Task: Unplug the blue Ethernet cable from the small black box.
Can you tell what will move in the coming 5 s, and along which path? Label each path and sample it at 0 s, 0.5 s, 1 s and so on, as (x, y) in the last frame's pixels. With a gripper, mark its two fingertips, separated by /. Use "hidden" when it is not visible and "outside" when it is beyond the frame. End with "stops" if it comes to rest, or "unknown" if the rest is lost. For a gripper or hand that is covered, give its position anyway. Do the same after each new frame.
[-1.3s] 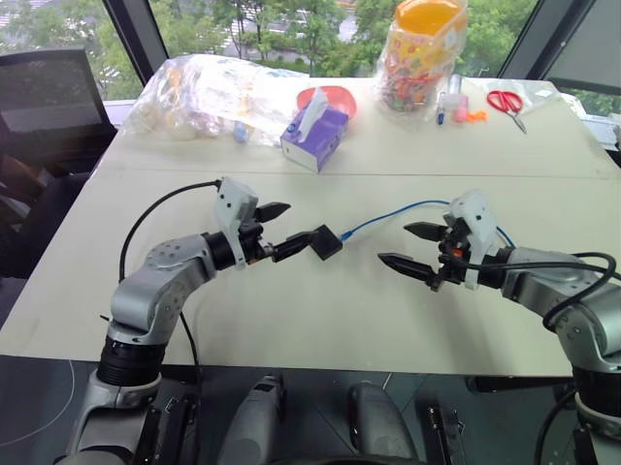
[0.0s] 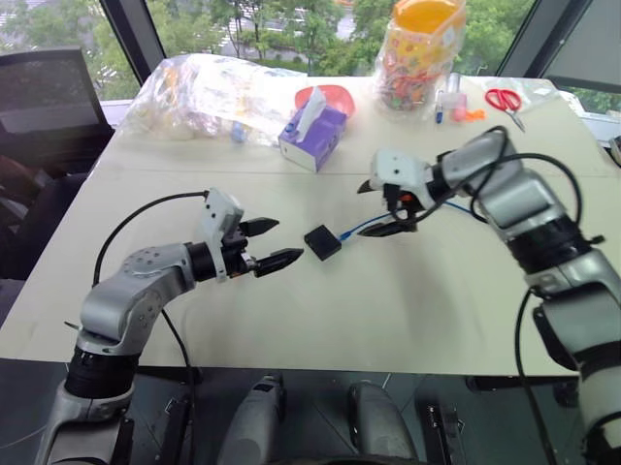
small black box: (323, 242) (318, 242) (310, 233) (321, 185) (319, 181) (313, 183) (307, 190) (306, 195) (303, 206) (302, 214) (303, 216)
blue Ethernet cable: (439, 209) (433, 210) (426, 209) (437, 206) (444, 215) (445, 222) (442, 224) (440, 226) (432, 230) (428, 233) (429, 233)
left gripper: (279, 222)/(304, 251) (274, 222)/(300, 251) (271, 221)/(298, 249) (274, 207)/(302, 233) (292, 196)/(315, 223) (306, 187)/(324, 215) (310, 190)/(322, 207) (313, 197)/(318, 204) (311, 207)/(314, 218) (310, 214)/(312, 226) (310, 215)/(313, 227)
right gripper: (357, 192)/(357, 233) (341, 212)/(347, 238) (338, 220)/(343, 232) (352, 185)/(353, 190) (353, 180)/(353, 186) (349, 181)/(348, 188) (344, 187)/(343, 195) (342, 193)/(341, 201) (341, 203)/(338, 220) (338, 212)/(333, 231) (330, 216)/(327, 232)

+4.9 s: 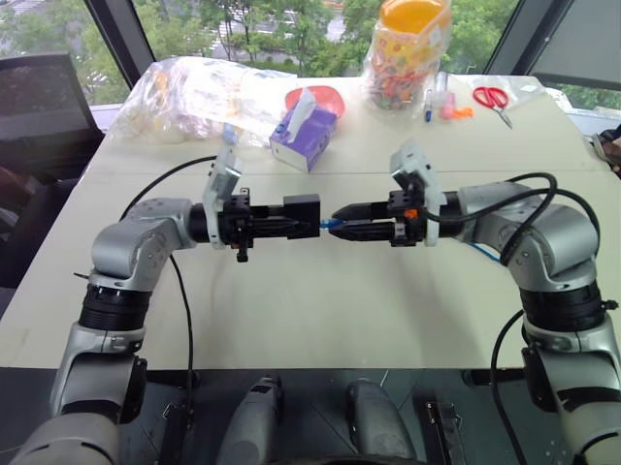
small black box: (302, 216) (306, 216) (308, 220) (308, 226) (308, 226) (303, 226) (299, 227) (303, 220) (306, 213) (310, 230) (322, 249)
blue Ethernet cable: (428, 233) (430, 233) (431, 234) (431, 235) (431, 235) (435, 235) (453, 216) (459, 200) (452, 197) stops
left gripper: (310, 215)/(312, 227) (313, 215)/(315, 227) (313, 219)/(315, 232) (313, 225)/(315, 236) (313, 225)/(315, 236) (309, 225)/(310, 236) (304, 225)/(307, 237) (307, 218)/(312, 229) (311, 212)/(316, 220) (297, 219)/(307, 233) (267, 216)/(288, 244)
right gripper: (332, 216)/(328, 231) (329, 219)/(326, 236) (328, 223)/(325, 239) (328, 226)/(326, 241) (328, 230)/(327, 237) (334, 232)/(333, 239) (364, 205)/(365, 211) (386, 181)/(378, 197) (397, 185)/(373, 216) (408, 202)/(381, 234) (420, 221)/(394, 253)

